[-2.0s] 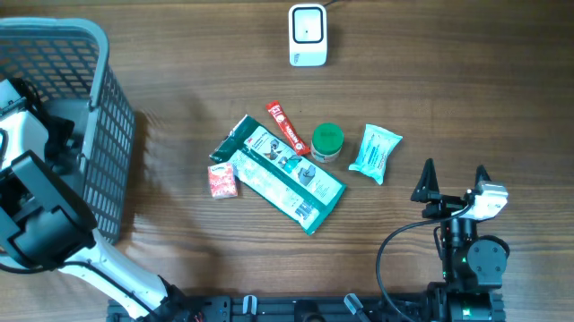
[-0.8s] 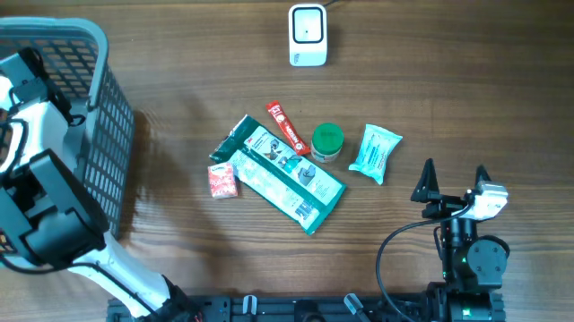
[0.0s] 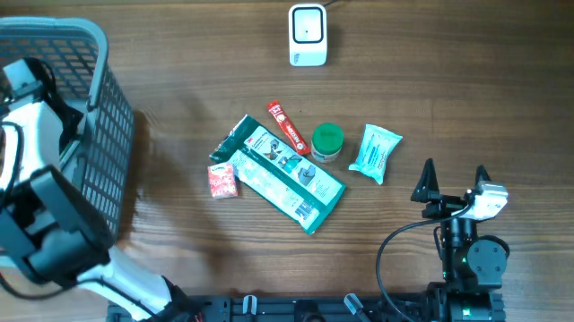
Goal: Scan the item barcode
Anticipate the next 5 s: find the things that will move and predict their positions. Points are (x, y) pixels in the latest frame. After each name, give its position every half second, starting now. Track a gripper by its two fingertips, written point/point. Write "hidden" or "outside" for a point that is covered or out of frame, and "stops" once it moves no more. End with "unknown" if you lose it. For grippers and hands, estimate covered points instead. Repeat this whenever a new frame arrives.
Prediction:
small green and white box: (67, 154) (62, 153) (62, 153) (62, 153) (84, 153) (196, 151) (268, 150) stops
robot's left gripper: (58, 139)/(59, 137) (24, 131)/(71, 113) (44, 154)/(88, 160) (62, 146)/(85, 149) (48, 125)/(49, 126) (216, 87)/(218, 88) (261, 133)/(278, 159) (230, 20)/(280, 58) outside outside/(31, 10) outside/(11, 38)
robot's right gripper: (429, 160)/(477, 166) (429, 160)/(477, 166) (429, 160)/(477, 166) (429, 160)/(477, 166) (429, 160)/(477, 166) (429, 160)/(477, 166) (429, 160)/(477, 166) (429, 160)/(477, 166) (429, 160)/(477, 166) (429, 160)/(477, 166) (391, 185)/(414, 162)

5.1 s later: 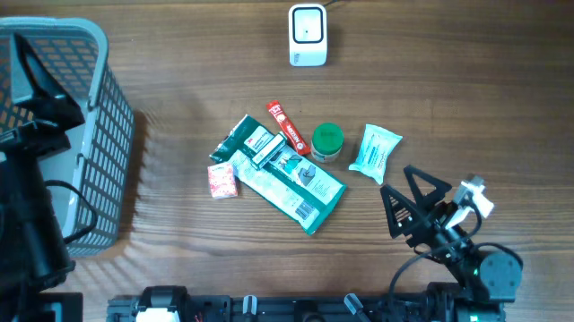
jar with green lid: (327, 142) (327, 142) (327, 142) (331, 139) (336, 133) (342, 126) (346, 125) (342, 133) (339, 105) (326, 37) (337, 31)
robot's left gripper: outside/(13, 40) outside outside (64, 229)/(128, 212) (71, 233)/(134, 215) (106, 184)/(155, 168) (143, 180)/(185, 169) (148, 180)/(190, 171) (147, 174)/(190, 167) stops
robot's right gripper: (385, 187)/(406, 168) (375, 127)/(413, 133) (330, 122)/(367, 147) (333, 120)/(356, 157) (320, 134)/(326, 163) (328, 120)/(349, 136) (328, 128)/(351, 129) (318, 137)/(337, 138) (319, 124)/(338, 120) (314, 4)/outside (299, 13)/(324, 8)

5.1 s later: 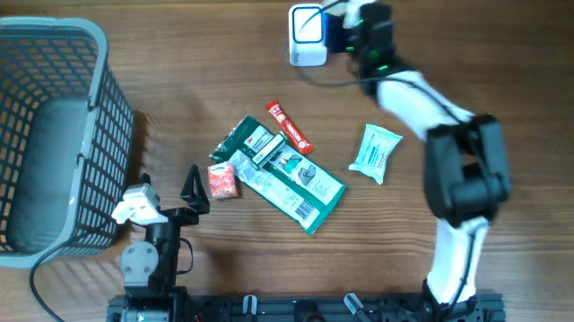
jar with green lid: (341, 33) (526, 91) (563, 138) (558, 141) (553, 143) stops
light teal wipes packet: (375, 154) (375, 154) (375, 154) (375, 154) (375, 154) (369, 157) (353, 184) (346, 163) (320, 106) (324, 66) (348, 39)
robot's right gripper: (330, 15)/(355, 13) (570, 86)/outside (554, 124)/(561, 165) (503, 49)/(526, 91) (384, 136)/(414, 146) (365, 144)/(385, 144) (375, 188)/(376, 189) (361, 170)/(361, 170) (351, 131)/(351, 133) (309, 49)/(309, 50) (320, 45)/(320, 46)

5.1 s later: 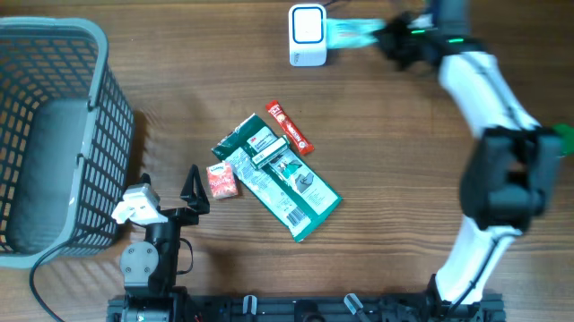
small green and white box: (270, 152) (270, 152) (270, 152) (270, 152) (270, 152) (270, 152) (268, 151) (262, 139) (269, 76) (290, 16) (299, 35)
light teal wipes packet: (353, 33) (455, 78) (535, 114) stops
robot's right gripper: (368, 37)/(369, 38) (553, 62)/(558, 104) (310, 96)/(342, 126) (276, 118)/(300, 139) (285, 140)/(294, 111) (285, 149)/(279, 120) (281, 156)/(276, 130) (281, 150)/(281, 150) (267, 92)/(267, 92) (297, 43)/(296, 44) (320, 40)/(320, 40)

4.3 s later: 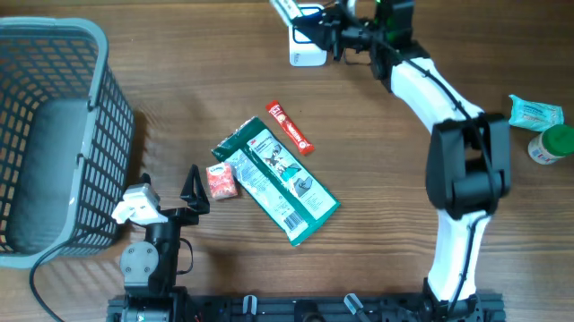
small green and white box: (286, 8) (295, 27) (304, 46) (315, 36) (335, 16) (453, 47) (568, 103) stops
red stick sachet: (290, 127) (290, 127) (290, 127) (290, 127) (290, 127) (290, 127) (290, 127) (292, 133) (295, 141) (293, 141) (284, 131)
robot's right gripper: (295, 24)/(295, 25) (305, 47)/(305, 47) (316, 56)/(316, 57) (328, 57)/(328, 58) (346, 28)/(346, 29) (521, 57)/(521, 58) (544, 27)/(572, 67) (280, 122)/(307, 106) (294, 131)/(296, 129) (270, 163)/(270, 163) (244, 152)/(244, 152)

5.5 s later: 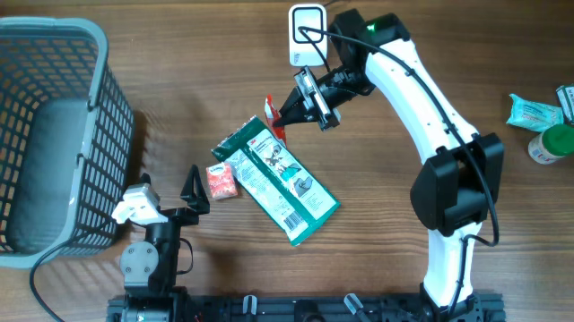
red stick sachet: (275, 120) (284, 70) (346, 65) (445, 90) (495, 102) stops
large green and white pouch: (275, 180) (275, 180) (275, 180) (275, 180) (275, 180) (275, 180) (275, 180) (276, 168) (255, 151) (263, 55) hidden
robot's right gripper: (274, 124)/(274, 124) (279, 67)/(280, 67) (298, 45)/(298, 45) (454, 82)/(454, 82) (488, 93)/(518, 115) (332, 95)/(370, 93) (276, 184)/(306, 162) (289, 197)/(289, 197) (278, 162)/(278, 162) (288, 78)/(288, 77) outside

